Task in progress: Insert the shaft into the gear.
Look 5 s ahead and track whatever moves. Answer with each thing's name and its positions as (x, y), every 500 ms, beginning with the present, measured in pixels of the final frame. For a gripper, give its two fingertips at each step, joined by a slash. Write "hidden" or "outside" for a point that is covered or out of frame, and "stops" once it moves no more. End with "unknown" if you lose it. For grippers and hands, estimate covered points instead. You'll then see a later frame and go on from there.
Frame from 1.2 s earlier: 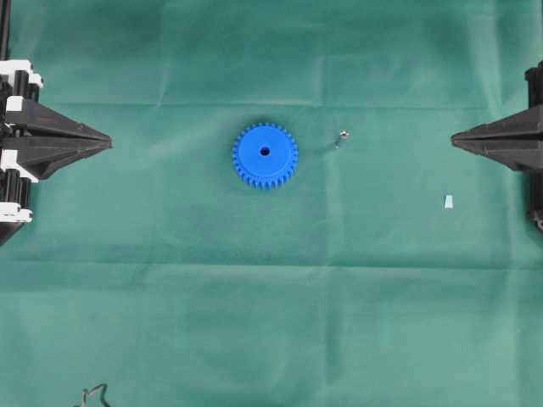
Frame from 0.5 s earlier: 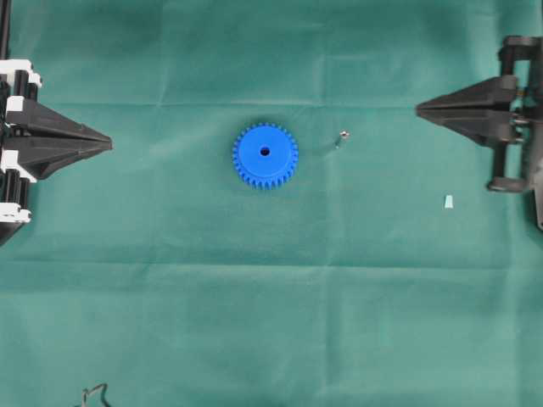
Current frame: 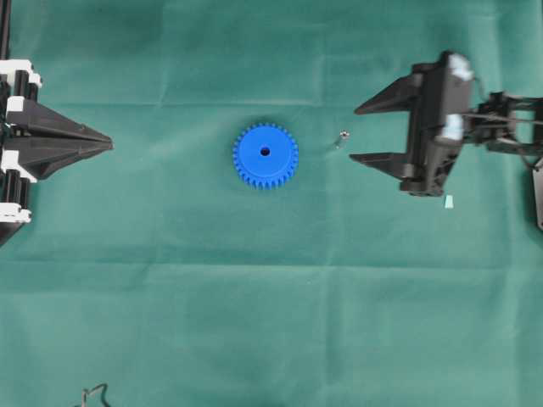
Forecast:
small metal shaft: (342, 137) (342, 137) (342, 137) (342, 136) (339, 128) (299, 127) (269, 131) (263, 139) (265, 145) stops
robot's right gripper: (345, 157)/(354, 107) (328, 160)/(339, 117) (329, 149)/(337, 122) (332, 139)/(334, 131) (336, 129)/(338, 120) (296, 128)/(298, 119) (254, 133)/(256, 124) (255, 141)/(257, 132) (255, 147)/(257, 138) stops

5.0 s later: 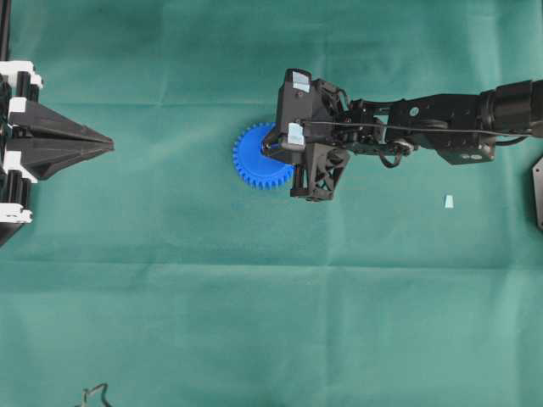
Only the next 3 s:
robot's right gripper: (255, 149)/(256, 141) (249, 167)/(258, 121) (247, 161)/(258, 110) (275, 147)/(286, 91) (344, 146)/(353, 87) (388, 147)/(395, 86) (388, 147)/(395, 86)

